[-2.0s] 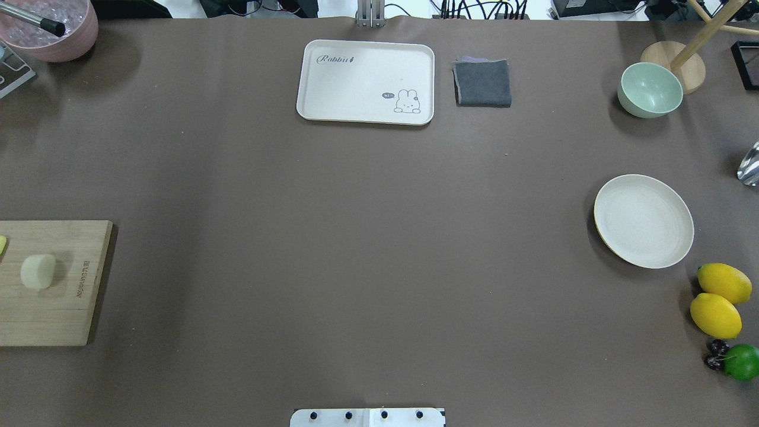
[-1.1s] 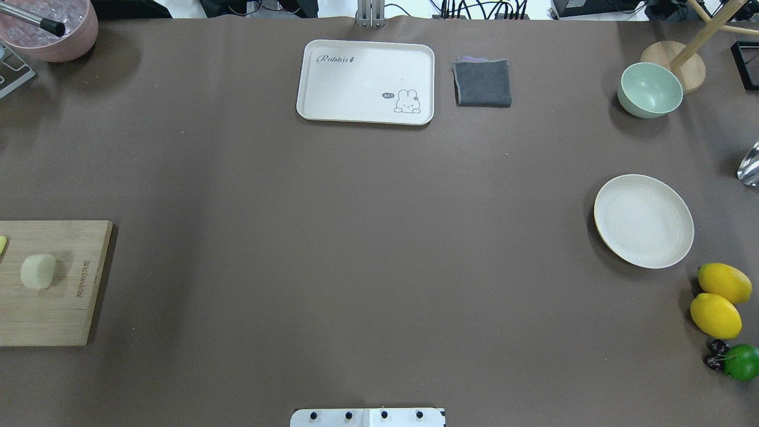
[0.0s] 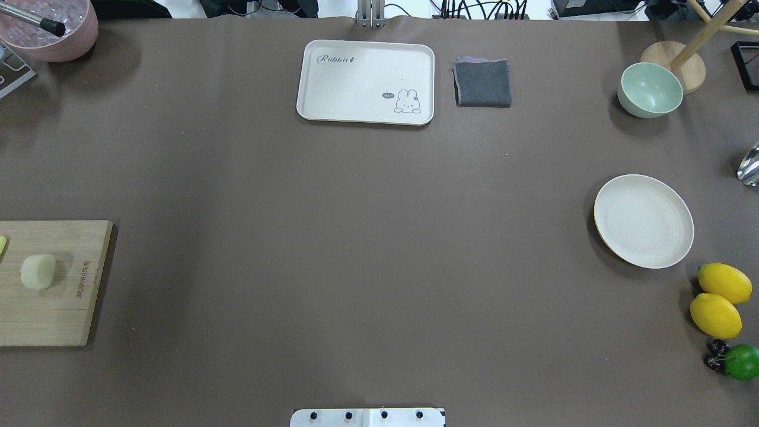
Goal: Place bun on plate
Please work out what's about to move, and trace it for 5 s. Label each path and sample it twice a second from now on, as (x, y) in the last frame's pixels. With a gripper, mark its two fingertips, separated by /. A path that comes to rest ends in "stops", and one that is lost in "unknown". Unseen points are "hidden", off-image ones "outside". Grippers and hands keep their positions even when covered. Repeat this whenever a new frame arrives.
round white plate: (644, 221) (644, 221) (644, 221) (644, 221) (644, 221) (644, 221) (644, 221) (645, 222) (646, 223) (634, 221) (561, 210)
robot's right gripper: outside outside outside outside (736, 203)/outside (703, 197)/(734, 198) (677, 203)/(705, 205) (678, 218)/(690, 219) (681, 226)/(686, 227) (676, 223)/(679, 223) (635, 202)/(637, 203)

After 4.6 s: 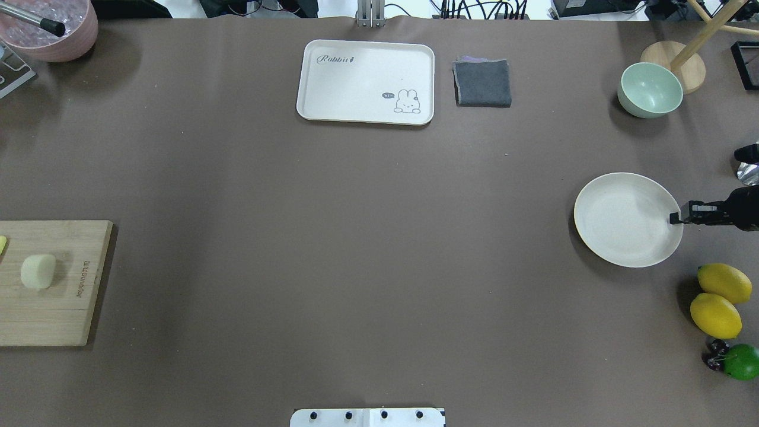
round white plate: (629, 219) (538, 206) (446, 197) (351, 220) (334, 239) (324, 239) stops
robot's left gripper: outside outside outside outside outside outside outside (7, 220)/(47, 230) (7, 246)/(45, 255) (26, 257)/(60, 263) (33, 264)/(63, 271)
robot's right gripper: (671, 219)/(673, 219) (611, 198)/(613, 199) (481, 212)/(483, 213) (392, 241)/(394, 243) (371, 257)/(373, 258) (354, 246)/(374, 256) (397, 195)/(443, 219) (514, 139)/(564, 158) (605, 127)/(657, 139) (629, 130)/(681, 138) (631, 130)/(683, 139)

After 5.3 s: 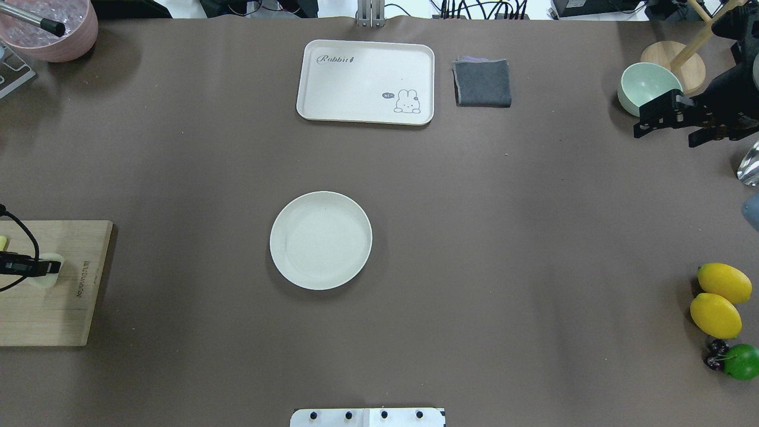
pale steamed bun: (45, 270) (103, 247) (221, 228) (286, 228) (336, 230) (322, 233) stops
robot's left gripper: (51, 266)/(62, 268) (113, 237)/(118, 238) (255, 228)/(259, 227) (361, 242)/(365, 241) (338, 223)/(342, 223) (313, 224)/(347, 222) (293, 228)/(340, 228) (238, 185)/(288, 191) (54, 112)/(107, 131) outside outside
robot's right gripper: (636, 133)/(688, 141) (682, 145)/(735, 152) (707, 161)/outside (709, 163)/outside (709, 162)/outside (716, 164)/outside (738, 170)/outside outside outside outside outside

